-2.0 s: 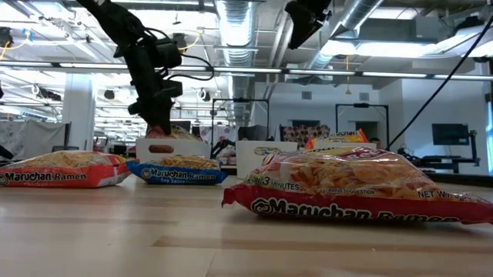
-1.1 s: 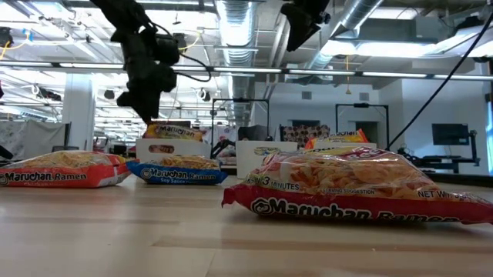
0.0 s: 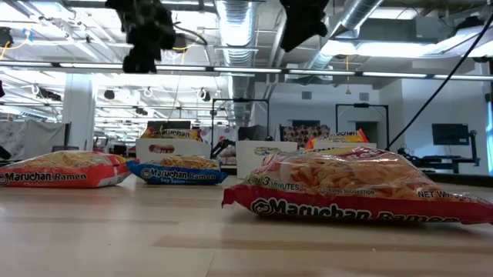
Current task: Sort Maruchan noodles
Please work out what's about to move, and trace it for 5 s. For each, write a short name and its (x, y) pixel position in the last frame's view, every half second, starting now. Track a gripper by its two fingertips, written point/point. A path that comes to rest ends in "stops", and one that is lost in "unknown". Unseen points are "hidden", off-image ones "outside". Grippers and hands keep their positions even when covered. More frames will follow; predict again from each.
blue soy sauce ramen packet: (177, 171) (177, 171) (177, 171) (177, 171) (177, 171) (177, 171) (174, 166) (168, 155) (201, 140) (226, 132) (238, 134)
orange chicken ramen packet: (63, 170) (63, 170) (63, 170) (63, 170) (63, 170) (63, 170) (60, 170) (51, 169) stops
robot's left gripper: (156, 72)/(160, 62) (133, 62)/(138, 49) (143, 74)/(149, 60) (157, 90)/(164, 77) (155, 82)/(161, 67) (155, 80)/(160, 65) (156, 82)/(160, 68) (156, 84)/(161, 70) (156, 84)/(161, 70) (157, 86)/(161, 71) (161, 90)/(167, 77)
robot's right gripper: (281, 48)/(286, 52) (319, 81)/(322, 86) (266, 66)/(270, 76) (247, 43)/(252, 61) (213, 96)/(227, 113) (208, 152)/(226, 167) (199, 161)/(213, 173) (192, 172)/(193, 172) (214, 137)/(214, 137) (238, 86)/(238, 86) (270, 95)/(270, 95)

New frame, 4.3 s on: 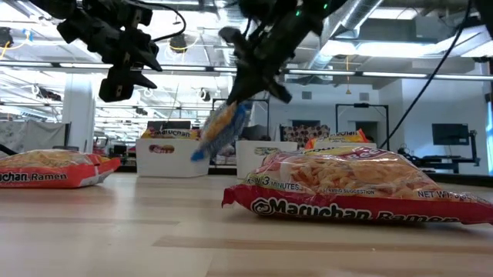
blue soy sauce ramen packet: (221, 131) (233, 133) (246, 135) (256, 136) (259, 137) (262, 138) (264, 139) (265, 142) (266, 145) stops
robot's left gripper: (156, 84)/(161, 70) (158, 90)/(164, 78) (163, 91)/(169, 79) (163, 95)/(170, 83) (163, 95)/(170, 84) (163, 97)/(170, 86) (163, 97)/(170, 86) (163, 97)/(170, 87) (163, 98)/(170, 88) (164, 97)/(170, 86) (169, 61)/(172, 46)
robot's right gripper: (229, 105)/(229, 105) (259, 86)/(259, 86) (274, 105)/(274, 105) (271, 129)/(272, 129) (275, 135)/(278, 137) (279, 111)/(287, 118) (256, 113)/(266, 124) (256, 141)/(267, 148) (254, 147)/(265, 153) (254, 129)/(263, 139) (267, 35)/(272, 51)

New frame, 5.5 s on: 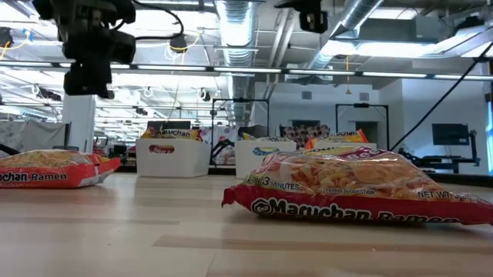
orange chicken ramen packet: (51, 169) (51, 169) (49, 168) (46, 165) (52, 166) (85, 141) (116, 130) (134, 123) (160, 112) (169, 105) (164, 95)
robot's left gripper: (106, 94)/(110, 81) (93, 125)/(96, 117) (61, 159)/(62, 152) (56, 177)/(56, 174) (70, 149)/(70, 149) (93, 108)/(93, 108) (120, 96)/(120, 96) (135, 90)/(135, 90) (159, 80)/(159, 80) (177, 76)/(177, 76) (188, 72)/(188, 72)
robot's right gripper: outside/(276, 11) (260, 1)/(266, 27) (257, 14)/(264, 39) (256, 16)/(263, 40) (256, 19)/(263, 43) (236, 38)/(242, 59) (201, 72)/(207, 88) (192, 76)/(197, 92) (192, 74)/(197, 91) (194, 78)/(199, 93) (197, 88)/(198, 89)

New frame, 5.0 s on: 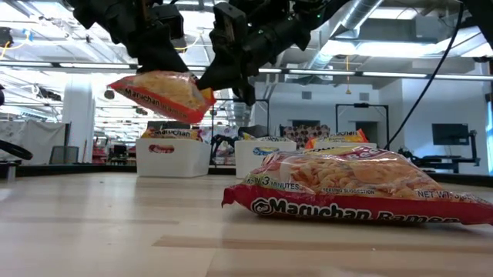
orange chicken ramen packet: (164, 95) (213, 113) (258, 116) (298, 97) (316, 106) (329, 122) (339, 135) stops
robot's left gripper: (188, 72)/(188, 72) (203, 55)/(203, 45) (209, 59)/(211, 48) (208, 63)/(210, 52) (205, 69)/(208, 60) (200, 76)/(204, 68) stops
robot's right gripper: (197, 88)/(198, 89) (215, 82)/(215, 82) (249, 89)/(249, 89) (296, 74)/(296, 74) (338, 84)/(338, 84) (340, 108)/(340, 108) (347, 129)/(346, 129) (346, 128)/(346, 128) (344, 114)/(344, 116) (343, 104)/(346, 112) (352, 131)/(357, 136)

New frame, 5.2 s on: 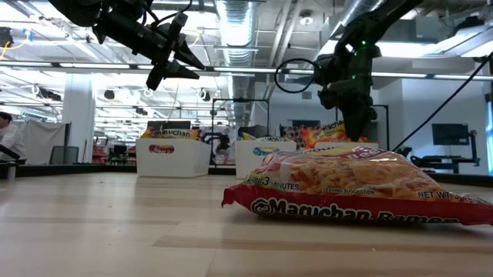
robot's left gripper: (199, 77)/(203, 69) (199, 77)/(203, 70) (199, 77)/(203, 70) (199, 77)/(203, 70) (193, 76)/(197, 66) (125, 77)/(131, 63) outside/(2, 41) outside outside outside outside
robot's right gripper: (348, 138)/(353, 142) (356, 137)/(364, 142) (329, 111)/(335, 117) (346, 141)/(351, 144) (333, 109)/(338, 113) (328, 82)/(332, 89) (322, 65)/(330, 79) (321, 28)/(328, 52) (319, 2)/(325, 32) outside/(320, 26) outside/(320, 26)

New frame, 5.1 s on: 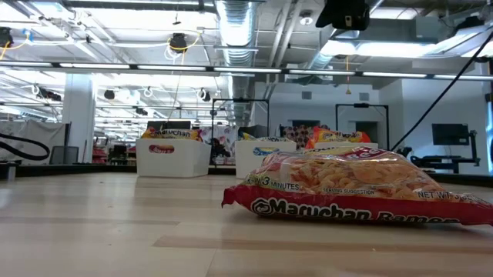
blue soy sauce ramen packet: hidden hidden hidden (36, 184) (60, 177) (65, 183) (66, 182) (78, 180) (105, 179) (132, 178) (148, 177)
robot's left gripper: outside outside outside outside (83, 126)/(83, 126) (30, 117)/(30, 117) outside outside (44, 215)/(44, 215) (51, 216)/(51, 216) (97, 204)/(97, 204)
robot's right gripper: outside/(319, 27) outside/(319, 25) outside/(319, 25) outside/(306, 20) outside/(279, 26) outside/(263, 20) (245, 7)/(255, 50) (189, 69)/(210, 112) (189, 114)/(215, 154) (214, 137)/(240, 167) (212, 140)/(237, 168)

